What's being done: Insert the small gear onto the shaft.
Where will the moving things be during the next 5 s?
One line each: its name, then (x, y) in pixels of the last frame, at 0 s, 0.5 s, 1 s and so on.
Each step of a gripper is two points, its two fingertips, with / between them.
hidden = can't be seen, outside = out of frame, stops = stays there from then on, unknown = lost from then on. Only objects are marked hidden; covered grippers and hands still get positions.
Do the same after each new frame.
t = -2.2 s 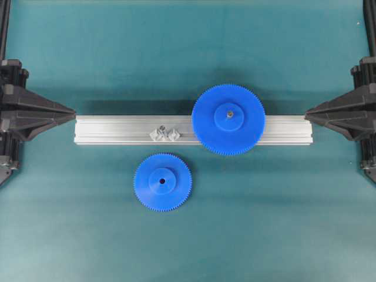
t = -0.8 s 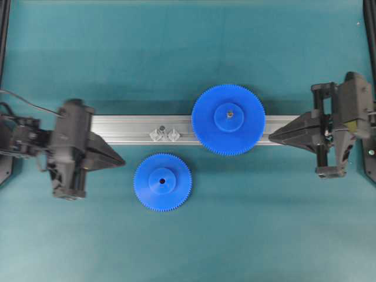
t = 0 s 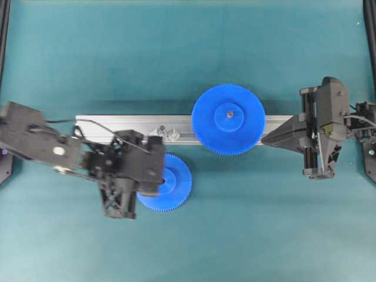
robot's left gripper: (154, 184)/(154, 186) (159, 186)/(159, 188) (164, 187)/(164, 189) (164, 186)/(164, 188) (168, 166)/(164, 199) (170, 162)/(166, 200) (168, 162)/(165, 200) (166, 163)/(163, 200) (166, 163)/(163, 201) (166, 164)/(164, 200) (168, 168)/(166, 197)

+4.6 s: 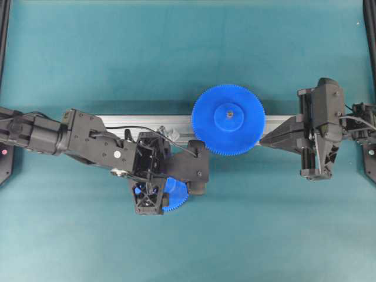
small blue gear: (163, 182) (165, 182) (167, 183) (169, 177) (171, 162) (166, 140) (164, 126) (161, 131) (164, 133) (167, 129) (165, 129)
robot's left gripper: (166, 165)/(165, 199) (167, 168)/(166, 197) (171, 168)/(170, 198) (168, 164)/(165, 195) (174, 140)/(172, 174) (164, 115)/(164, 149) (166, 102)/(167, 136) (163, 112)/(164, 143) (165, 114)/(166, 145) (165, 107)/(168, 137) (162, 107)/(164, 136)

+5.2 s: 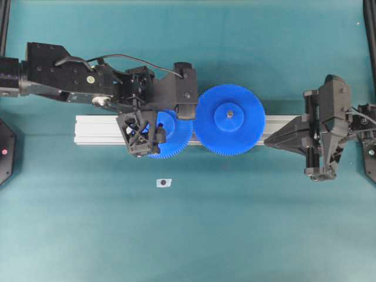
robot's left gripper: (160, 107)/(162, 137) (166, 103)/(166, 133) (166, 108)/(166, 138) (163, 115)/(163, 145) (158, 115)/(159, 145) (157, 114)/(158, 144) (159, 109)/(159, 139) (160, 109)/(160, 139) (163, 105)/(164, 142) (163, 107)/(164, 146) (170, 101)/(170, 141)
robot's right gripper: (266, 142)/(266, 142) (269, 142)/(269, 142) (270, 142)/(270, 142) (270, 142)/(270, 141) (270, 142)/(270, 141) (270, 142)/(270, 141) (273, 141)/(273, 141) stops

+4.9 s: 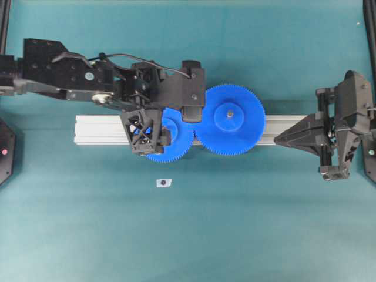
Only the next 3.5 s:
robot's left gripper: (170, 102)/(170, 142) (169, 102)/(170, 142) (159, 105)/(160, 147) (156, 101)/(156, 144) (151, 101)/(152, 145) stops
robot's right gripper: (276, 141)/(276, 140) (276, 140)/(276, 140) (276, 140)/(276, 140) (278, 140)/(278, 140) (289, 138)/(289, 137) (298, 139)/(298, 139) stops

